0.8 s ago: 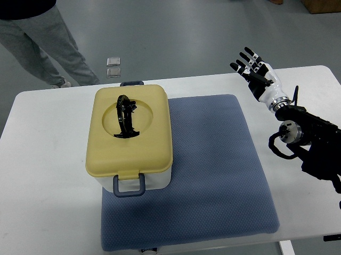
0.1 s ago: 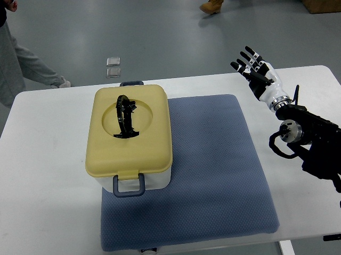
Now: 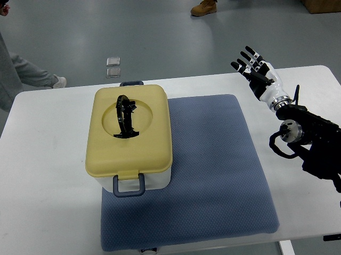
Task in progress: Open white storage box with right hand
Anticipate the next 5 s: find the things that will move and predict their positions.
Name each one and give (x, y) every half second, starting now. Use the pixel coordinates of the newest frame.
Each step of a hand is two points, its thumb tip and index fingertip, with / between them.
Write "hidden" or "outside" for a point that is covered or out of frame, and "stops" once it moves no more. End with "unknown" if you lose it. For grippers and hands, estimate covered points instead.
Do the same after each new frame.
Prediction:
yellow box lid with black handle: (129, 132) (129, 132) (129, 132) (129, 132) (129, 132) (129, 132) (129, 132) (129, 132) (129, 132) (122, 132) (142, 100)
white and black five-fingered robot hand: (232, 64)/(238, 60) (232, 63)/(238, 59) (216, 59)/(223, 49) (196, 59)/(197, 41) (164, 82)/(125, 47) (150, 97)/(110, 79) (137, 112)/(95, 110) (134, 116)/(104, 119) (133, 115)/(115, 121) (129, 109)/(115, 113) (157, 73)/(142, 74)

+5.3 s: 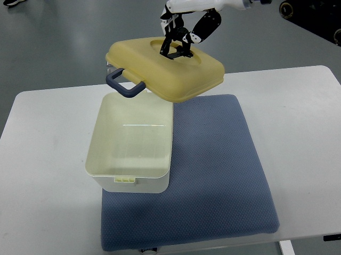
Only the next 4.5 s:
yellow box lid with black handle: (165, 69) (207, 79) (223, 102) (221, 118) (215, 131) (213, 139) stops
white and black five-fingered robot hand: (186, 39)/(172, 39) (226, 55)/(213, 52) (240, 81)/(226, 80) (231, 99)/(217, 100) (220, 115)/(207, 117) (215, 119)/(201, 114) (206, 103)/(190, 81) (201, 89)/(184, 54) (208, 77)/(202, 55) (215, 66)/(220, 56)

